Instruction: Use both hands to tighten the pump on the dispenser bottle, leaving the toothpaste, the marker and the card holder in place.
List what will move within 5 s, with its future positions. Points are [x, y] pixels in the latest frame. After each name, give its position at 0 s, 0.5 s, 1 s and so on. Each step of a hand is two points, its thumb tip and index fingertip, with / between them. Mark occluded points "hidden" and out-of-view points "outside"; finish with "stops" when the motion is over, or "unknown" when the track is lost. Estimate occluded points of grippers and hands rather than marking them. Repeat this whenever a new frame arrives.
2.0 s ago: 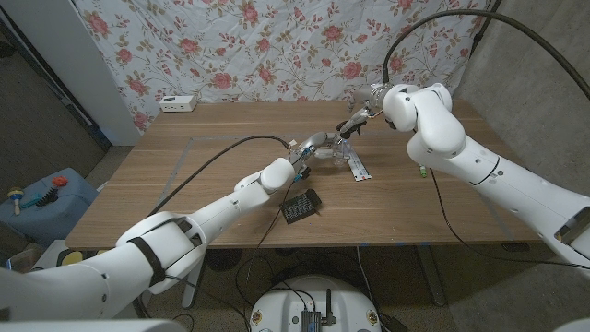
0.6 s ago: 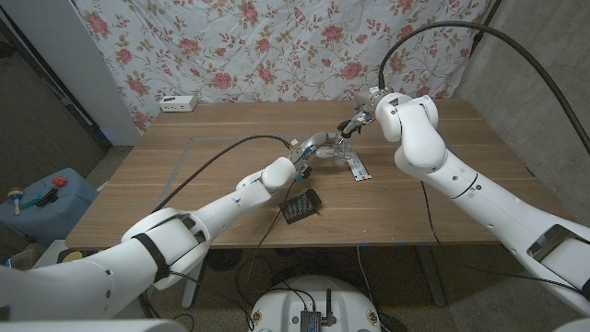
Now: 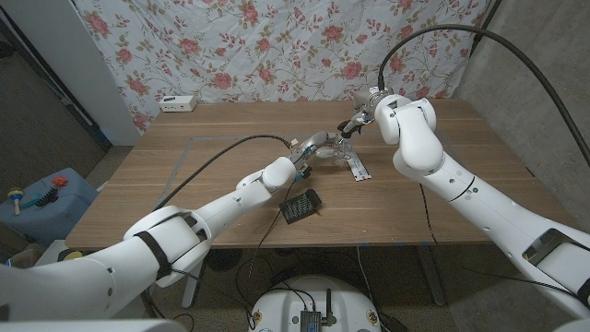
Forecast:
right robot hand: [344, 132]/[353, 116] [343, 131]/[353, 116] [342, 129]/[353, 116] [342, 128]/[353, 116] [343, 127]/[354, 116] [343, 125]/[353, 116] [342, 124]/[352, 116] [342, 121]/[351, 115] [341, 119]/[350, 115] [340, 116]/[349, 113] [339, 111]/[348, 110]

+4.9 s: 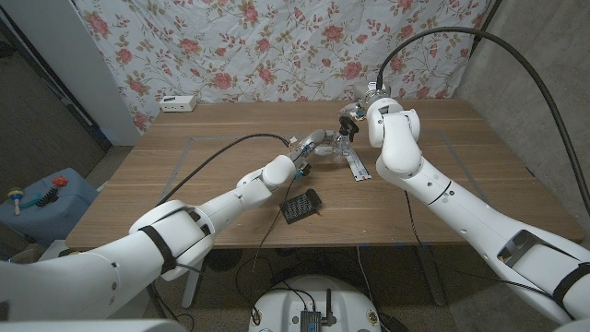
clear dispenser bottle with black pump: [343, 141] [342, 141] [340, 140] [335, 138] [327, 137] [319, 135] [312, 135] [305, 136] [299, 139] [295, 141] [293, 143]
left robot hand: [342, 151]/[342, 138] [341, 150]/[341, 137] [339, 149]/[338, 136] [335, 148]/[333, 135] [330, 148]/[326, 133] [325, 147]/[318, 132] [320, 147]/[311, 132] [314, 148]/[304, 133] [309, 150]/[299, 136] [306, 152]/[295, 138] [303, 153]/[293, 140]
right robot hand: [339, 112]/[348, 111] [338, 108]/[348, 107] [338, 102]/[348, 101] [342, 99]/[350, 95] [344, 95]/[350, 95] [346, 92]/[350, 96] [352, 88]/[352, 94] [360, 87]/[363, 94] [371, 85]/[373, 96] [380, 89]/[375, 99] [384, 95]/[378, 103]

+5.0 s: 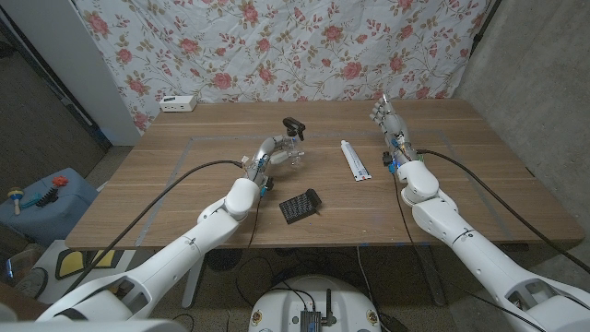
right robot hand: [384, 95]/[378, 103] [387, 99]/[381, 106] [389, 101]/[382, 108] [390, 103]/[383, 110] [390, 105]/[383, 112] [391, 106]/[383, 112] [390, 107]/[383, 113] [390, 108]/[382, 114] stops

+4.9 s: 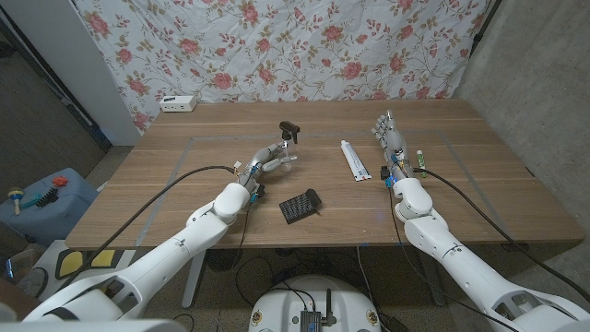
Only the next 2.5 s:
clear dispenser bottle with black pump: [288, 148] [295, 152] [303, 155] stops
left robot hand: [296, 158]/[287, 144] [296, 157]/[287, 142] [296, 156]/[287, 141] [290, 149]/[281, 136] [283, 142]/[275, 132] [279, 137]/[272, 129]

